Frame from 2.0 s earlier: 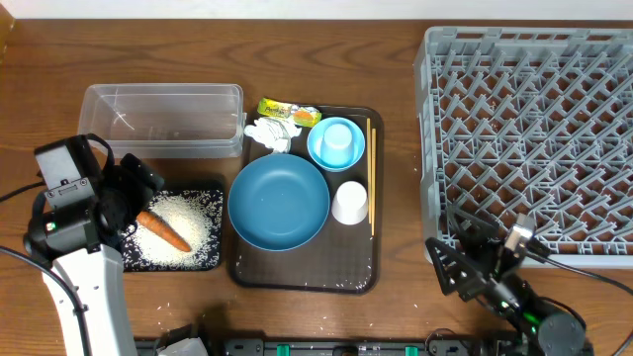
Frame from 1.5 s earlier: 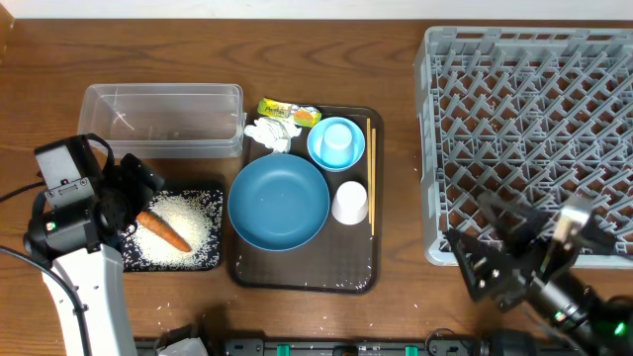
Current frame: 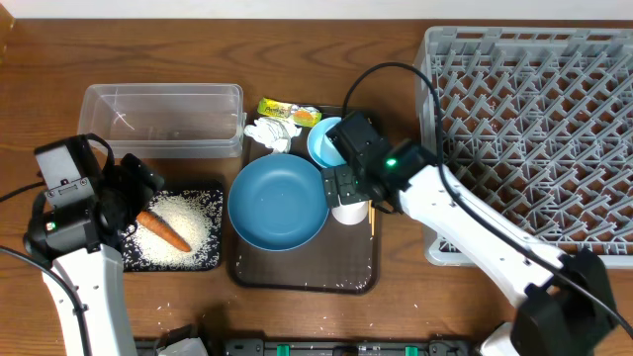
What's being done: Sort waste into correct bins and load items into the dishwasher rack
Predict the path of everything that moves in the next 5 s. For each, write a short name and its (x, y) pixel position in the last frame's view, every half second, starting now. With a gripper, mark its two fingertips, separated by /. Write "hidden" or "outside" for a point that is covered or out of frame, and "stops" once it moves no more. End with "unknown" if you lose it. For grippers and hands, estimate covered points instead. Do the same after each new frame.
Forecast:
pink cup: (350, 203) (350, 203) (353, 222) (353, 232) (354, 233) (355, 234) (364, 209) (382, 145) (533, 111) (586, 110) (569, 130)
right gripper: (329, 200)/(374, 193) (326, 204)/(374, 199) (335, 206)/(372, 202) (339, 199)/(381, 194) (339, 214)/(378, 209) (339, 229)/(375, 223) (348, 211)/(381, 205) (369, 143)/(400, 137) (524, 102)/(548, 116) (581, 93)/(610, 116) (567, 102)/(609, 128)

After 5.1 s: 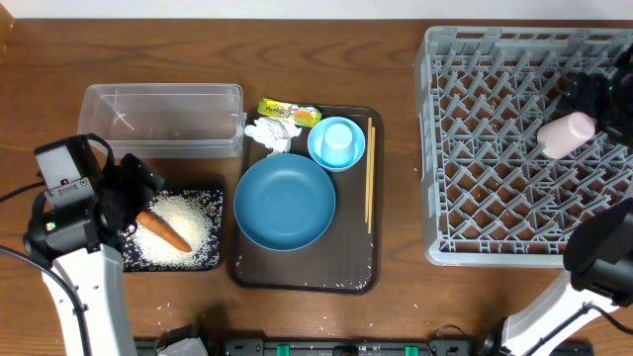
light blue cup: (337, 138) (337, 138) (337, 138) (337, 138) (337, 138) (350, 112) (540, 57) hidden (630, 165) (626, 168) (622, 171)
right gripper: (564, 104)/(608, 131) (433, 71)/(480, 71) (310, 129)/(360, 124) (313, 138)/(360, 132) (319, 143)/(354, 138) (335, 111)/(368, 107) (529, 67)/(559, 53) outside outside outside outside

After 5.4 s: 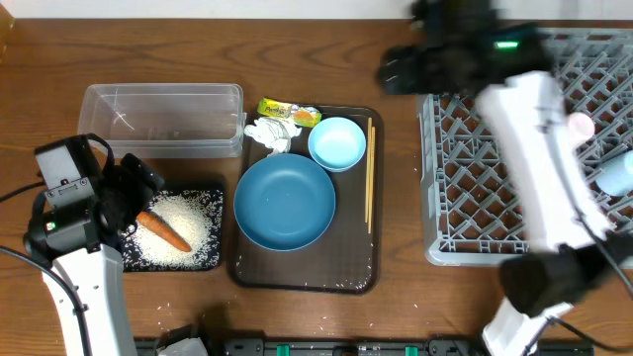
light blue bowl: (336, 144) (336, 144) (336, 144) (336, 144) (340, 150) (346, 156) (347, 158) (346, 159) (344, 159) (343, 160) hidden
right gripper: (386, 81)/(431, 79) (327, 138)/(368, 132) (332, 148)/(376, 144) (333, 155)/(377, 151) (338, 165)/(382, 160) (342, 168)/(383, 160) (341, 173)/(372, 175) (338, 181)/(359, 193) (330, 183)/(352, 193) (322, 184)/(345, 194) (322, 181)/(342, 191)

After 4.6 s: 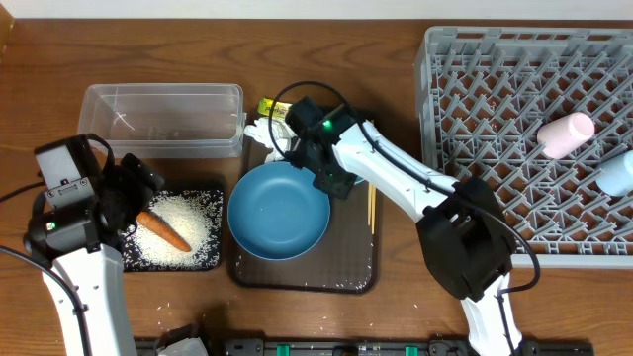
light blue bowl: (342, 160) hidden hidden (401, 67) (437, 73) (452, 84) (452, 110) (456, 118) (477, 124) (500, 125) (502, 130)
right gripper: (320, 184)/(343, 194) (322, 180)/(342, 190) (324, 176)/(340, 186) (382, 87)/(392, 92) (435, 71)/(441, 76) (453, 79)/(458, 85) (453, 102)/(458, 108) (463, 109)/(467, 115) (481, 113)/(485, 119) (501, 116)/(505, 122) (503, 121)/(507, 127)

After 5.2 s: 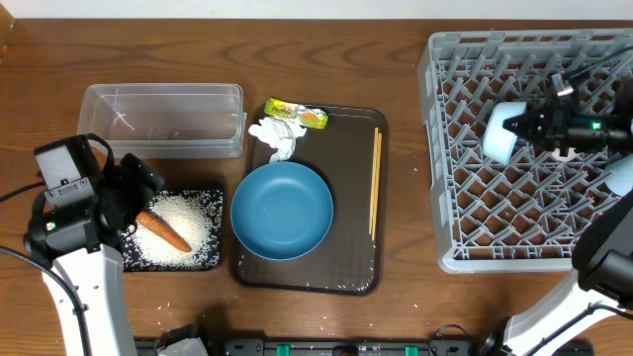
light blue bowl: (503, 132) (530, 137) (527, 121) (518, 127) (520, 141) (522, 156) (525, 167) stops
right gripper: (503, 123)/(507, 129) (529, 126)/(533, 132) (529, 113)/(533, 119) (517, 122)/(521, 128) (524, 129)/(534, 148) (530, 136)/(546, 169) (524, 147)/(547, 191) (469, 172)/(502, 218) (387, 163)/(422, 173) (353, 163)/(395, 161) (347, 167)/(390, 169)

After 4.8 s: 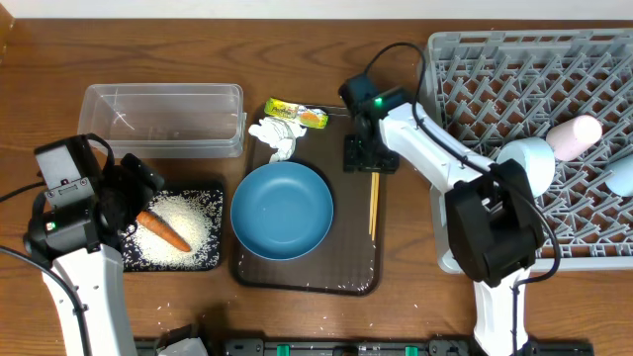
wooden chopstick: (373, 181) (373, 181) (373, 181) (373, 181) (373, 181) (367, 181) (367, 169) (411, 125) (461, 106) (450, 144) (452, 148)
right gripper: (349, 167)/(392, 168) (344, 167)/(387, 170) (344, 169)/(387, 172) (343, 171)/(384, 174) (342, 172)/(382, 175) (353, 174)/(374, 176) (362, 162)/(372, 163) (406, 117)/(416, 117) (455, 88)/(466, 88) (437, 107)/(462, 107) (384, 113)/(417, 112)

